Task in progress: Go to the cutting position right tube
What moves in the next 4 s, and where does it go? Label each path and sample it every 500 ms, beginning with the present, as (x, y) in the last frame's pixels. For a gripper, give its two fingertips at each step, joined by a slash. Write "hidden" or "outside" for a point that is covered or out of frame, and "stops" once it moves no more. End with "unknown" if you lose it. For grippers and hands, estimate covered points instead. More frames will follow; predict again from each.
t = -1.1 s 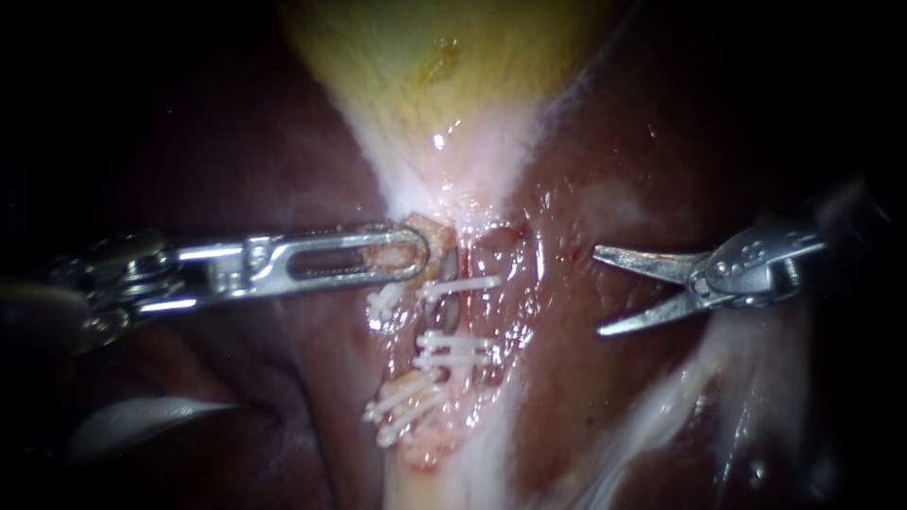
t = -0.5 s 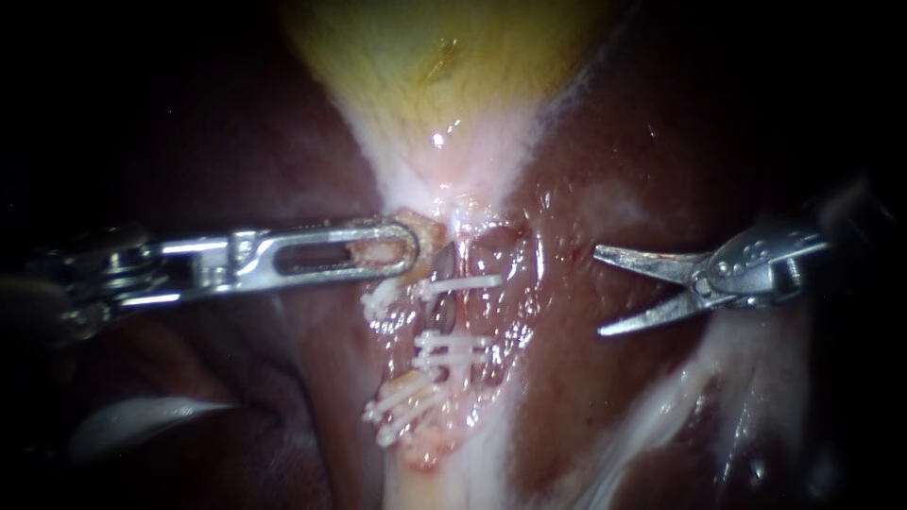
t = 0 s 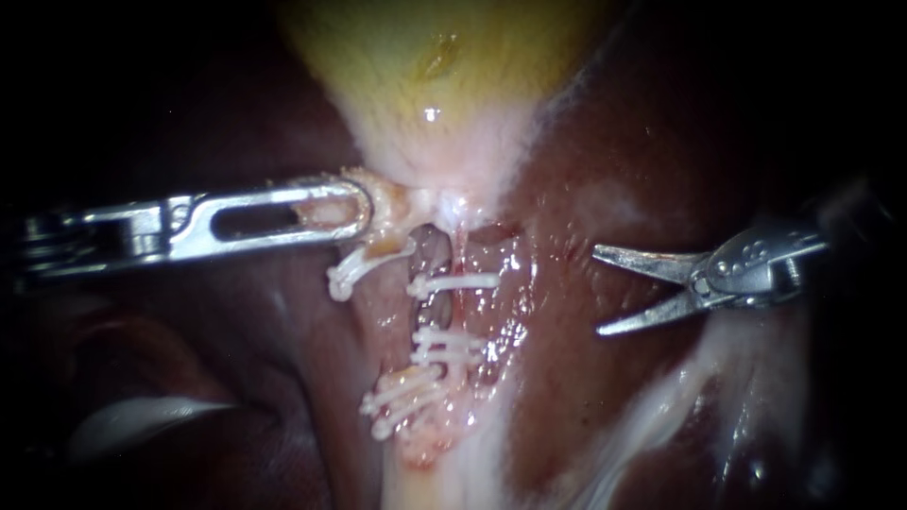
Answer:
thin red tube with white clips: (458, 293) (458, 293) (458, 294) (458, 295) (457, 295) (451, 297) (442, 296) (431, 294) (419, 292)
right gripper: (594, 251)/(598, 333) (558, 254)/(551, 331) (518, 275)/(504, 345) (495, 281)/(470, 338) (474, 293)/(437, 338) (453, 304)/(423, 350) (426, 306)/(406, 353) (395, 301)/(385, 351) (363, 296)/(364, 349)

